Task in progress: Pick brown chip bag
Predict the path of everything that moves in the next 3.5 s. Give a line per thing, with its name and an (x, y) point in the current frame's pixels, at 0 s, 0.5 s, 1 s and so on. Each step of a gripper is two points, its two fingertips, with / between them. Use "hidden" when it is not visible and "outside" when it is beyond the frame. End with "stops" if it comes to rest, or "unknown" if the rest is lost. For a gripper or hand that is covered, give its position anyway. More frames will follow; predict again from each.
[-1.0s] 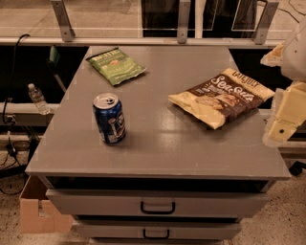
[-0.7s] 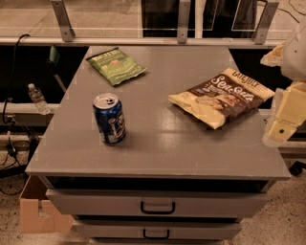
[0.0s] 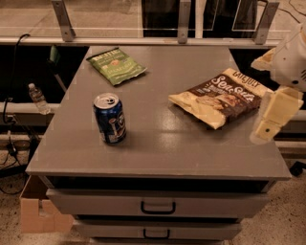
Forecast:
brown chip bag: (222, 98) (222, 98) (222, 99) (222, 100) (221, 100) (217, 97) (208, 87) (196, 73)
robot gripper: (257, 141)/(252, 65) (230, 135)/(232, 72) (211, 131)/(216, 78) (203, 127)/(208, 91) (199, 122)/(204, 96) (197, 105)/(200, 91) (192, 89)/(194, 79) (186, 75)/(188, 63)

